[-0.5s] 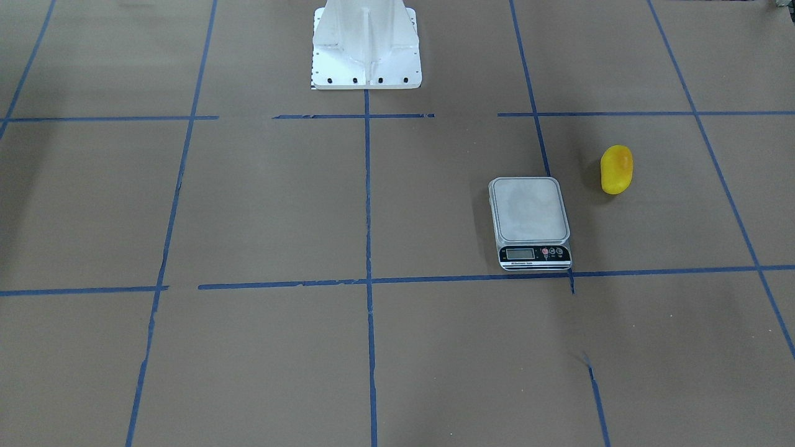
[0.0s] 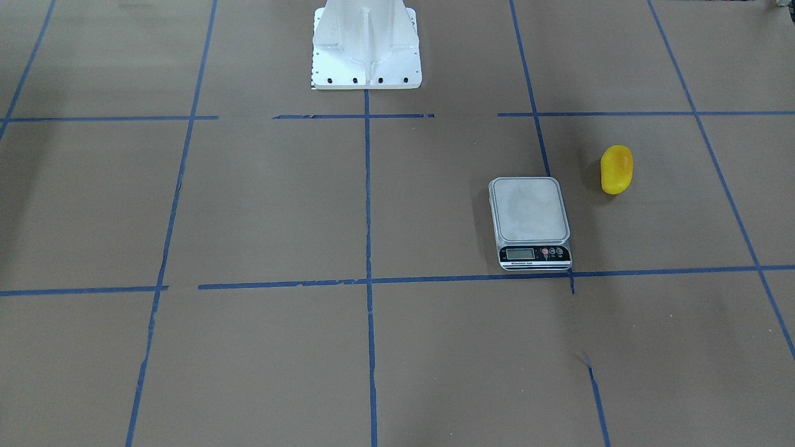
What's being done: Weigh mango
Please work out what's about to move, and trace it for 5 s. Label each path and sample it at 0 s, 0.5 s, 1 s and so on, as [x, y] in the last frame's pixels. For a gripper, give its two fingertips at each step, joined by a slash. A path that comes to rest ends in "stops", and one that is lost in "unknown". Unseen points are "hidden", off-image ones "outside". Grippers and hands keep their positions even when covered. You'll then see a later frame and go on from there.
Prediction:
yellow mango: [616, 170] [616, 170] [616, 170] [616, 170] [616, 170] [616, 170] [616, 170] [613, 170] [606, 171] [593, 192] [566, 208]
robot's left gripper: outside outside [749, 205]/[706, 196] [664, 184]/[623, 175] [655, 170]/[615, 162] [645, 174]/[608, 166] [632, 174]/[596, 166] [625, 173]/[597, 167] [613, 174]/[587, 168] [583, 204]/[557, 204] [565, 213]/[538, 217]

